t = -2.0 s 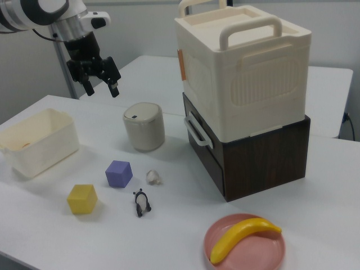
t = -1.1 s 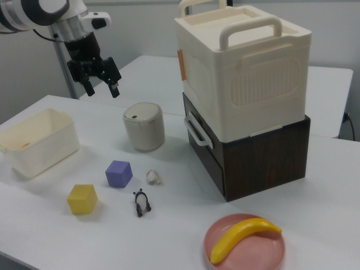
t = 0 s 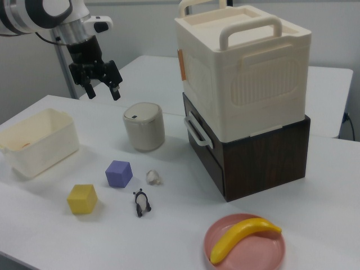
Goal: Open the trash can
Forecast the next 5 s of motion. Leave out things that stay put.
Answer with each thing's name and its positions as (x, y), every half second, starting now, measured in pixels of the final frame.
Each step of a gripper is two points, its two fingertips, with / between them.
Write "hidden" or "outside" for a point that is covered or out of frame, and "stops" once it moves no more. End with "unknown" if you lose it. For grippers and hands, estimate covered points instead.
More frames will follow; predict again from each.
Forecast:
gripper: (117, 99)/(95, 98) (117, 98)/(94, 97) (117, 96)/(94, 96) (118, 96)/(94, 96) (117, 96)/(94, 96) (110, 100)/(104, 100) (108, 100)/(108, 100) (119, 93)/(119, 93) (130, 93)/(129, 93) (137, 104)/(137, 104) (135, 108)/(134, 108)

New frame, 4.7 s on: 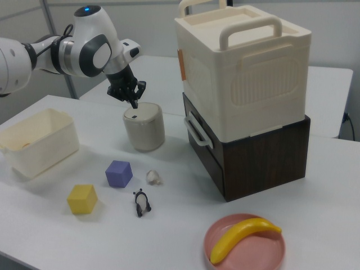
gripper: (137, 107)/(136, 107) (135, 107)/(134, 107) (136, 106)/(136, 106) (135, 111)/(135, 111) (134, 116)/(134, 116) (136, 117)/(136, 117) (136, 117)/(136, 117) (135, 112)/(135, 112) (135, 98)/(133, 98) (145, 77)/(127, 79) (135, 83)/(107, 83)

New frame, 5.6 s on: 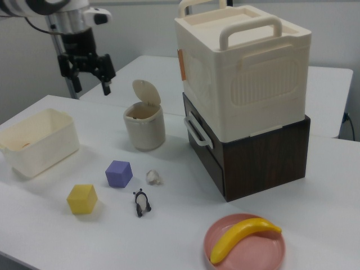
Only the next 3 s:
gripper: (108, 94)/(81, 92) (107, 91)/(83, 89) (110, 93)/(87, 91) (109, 93)/(86, 92) (114, 94)/(93, 92) stops

